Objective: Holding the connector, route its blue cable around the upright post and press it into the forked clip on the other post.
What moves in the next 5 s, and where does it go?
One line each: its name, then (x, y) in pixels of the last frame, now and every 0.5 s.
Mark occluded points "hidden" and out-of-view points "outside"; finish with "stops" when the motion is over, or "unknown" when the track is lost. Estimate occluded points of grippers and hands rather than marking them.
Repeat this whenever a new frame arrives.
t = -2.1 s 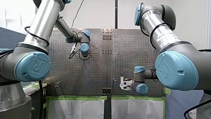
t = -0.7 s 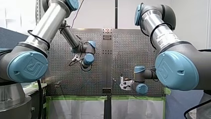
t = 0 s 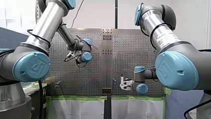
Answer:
robot's left gripper: (79, 61) (78, 63) (78, 69) (79, 75) (82, 83) (84, 85) (86, 85) (92, 84) (93, 86) (91, 82) (88, 81)

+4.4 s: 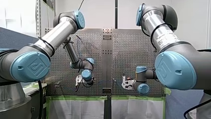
blue cable with connector: (92, 77) (92, 77) (92, 77) (92, 77) (93, 77) (94, 77) (94, 77) (95, 77) (96, 77) stops
robot's left gripper: (91, 83) (89, 81) (88, 81) (92, 82) (98, 83) (100, 83) (102, 81) (104, 79) (105, 79) stops

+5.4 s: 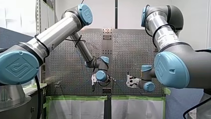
blue cable with connector: (98, 77) (99, 79) (100, 80) (100, 81) (100, 81) (100, 81) stops
robot's left gripper: (108, 79) (108, 82) (109, 82) (109, 83) (109, 85) (108, 84) (108, 83) (109, 84) (108, 84) (107, 84) (105, 82)
robot's right gripper: (131, 79) (134, 79) (136, 81) (137, 82) (136, 81) (137, 81) (138, 80) (139, 80) (140, 79) (143, 78) (145, 79)

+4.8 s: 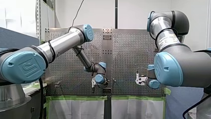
robot's left gripper: (107, 82) (105, 83) (106, 85) (109, 85) (108, 84) (111, 85) (111, 83) (112, 82) (112, 82) (112, 82) (109, 75)
robot's right gripper: (143, 78) (146, 81) stops

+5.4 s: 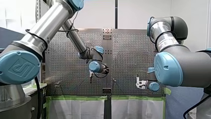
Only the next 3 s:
robot's left gripper: (108, 71) (106, 68) (104, 63) (101, 61) (98, 58) (95, 60) (91, 65)
robot's right gripper: (144, 83) (144, 83) (144, 82) (144, 83) (144, 83) (144, 82) (144, 77)

